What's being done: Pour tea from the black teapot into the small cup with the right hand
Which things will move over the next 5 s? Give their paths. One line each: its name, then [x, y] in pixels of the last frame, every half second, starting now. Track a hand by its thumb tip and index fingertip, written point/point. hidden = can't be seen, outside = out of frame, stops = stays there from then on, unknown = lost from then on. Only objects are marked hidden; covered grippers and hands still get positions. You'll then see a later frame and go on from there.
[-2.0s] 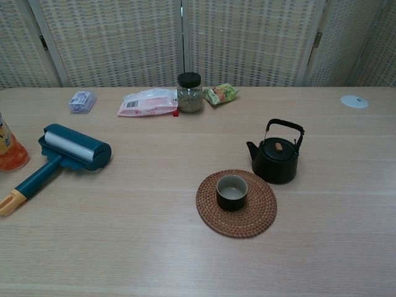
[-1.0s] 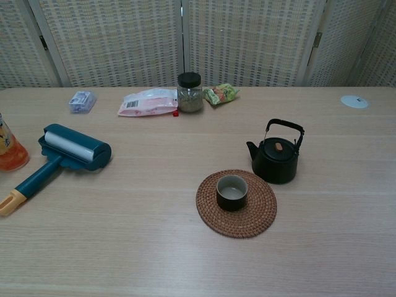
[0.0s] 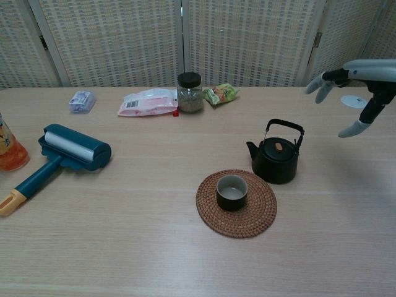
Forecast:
black teapot: [275, 156] [275, 156] [275, 156] [275, 157] [273, 159] [273, 160] [273, 163] [273, 163] [278, 163] [293, 158] [293, 158]
right robot hand: [340, 135]/[306, 92] [316, 140]/[285, 98] [301, 147]/[274, 106] [293, 149]/[270, 111] [288, 147]/[265, 106] [288, 152]/[255, 106] [288, 166]/[241, 114] [276, 186]/[223, 138] [291, 195]/[235, 150] [319, 190]/[263, 145] [337, 165]/[290, 127]

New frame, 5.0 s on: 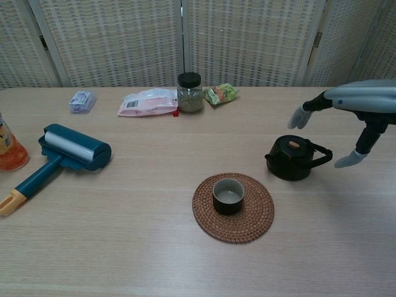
black teapot: [293, 158] [293, 158] [293, 158] [293, 158] [293, 158] [293, 158] [294, 159] [297, 161] [300, 164] [304, 167] [304, 167]
right robot hand: [337, 165]/[290, 127] [351, 169]/[307, 134] [346, 174]/[303, 140] [341, 180]/[301, 150] [341, 185]/[301, 157] [334, 188]/[303, 161] [323, 192]/[305, 164] [326, 195]/[313, 169] [332, 206]/[322, 179] [334, 208]/[334, 186] [329, 204]/[342, 181]

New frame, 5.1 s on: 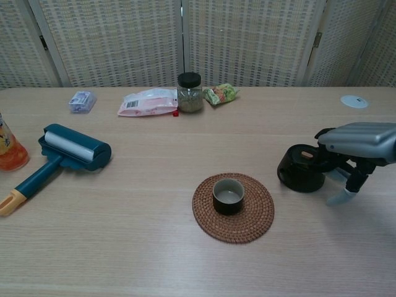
black teapot: [304, 167] [304, 166] [307, 166] [303, 151] [305, 151] [312, 147] [310, 144] [288, 148] [265, 150] [255, 150] [253, 151]
right robot hand: [328, 203]/[343, 180] [312, 188]/[339, 161] [298, 168]/[328, 142] [292, 151]/[322, 125] [292, 134]/[323, 124] [293, 132]/[323, 125] [290, 132]/[320, 125] [269, 132]/[299, 124] [243, 140]/[272, 128] [230, 147]/[256, 134] [227, 155]/[251, 139]

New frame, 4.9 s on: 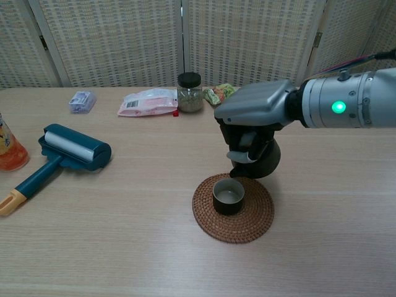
black teapot: [253, 151] [250, 150] [250, 149] [251, 148] [251, 148] [251, 150] [263, 150] [289, 145] [312, 146] [317, 152] [308, 160]
right robot hand: [228, 155]/[251, 139] [225, 158]/[247, 142] [225, 159]/[247, 142] [225, 160]/[247, 143] [225, 160]/[247, 143] [225, 158]/[248, 142] [238, 148]/[263, 134] [270, 129]/[297, 120] [296, 126]/[324, 119] [301, 133]/[329, 126] [304, 156]/[328, 135]

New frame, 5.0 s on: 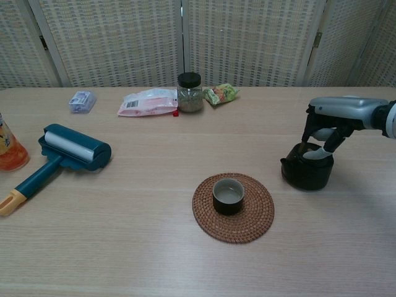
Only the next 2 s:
right robot hand: [304, 156]/[328, 135] [304, 160]/[330, 135] [308, 164]/[324, 145] [317, 158]/[315, 133] [341, 143]/[314, 91]

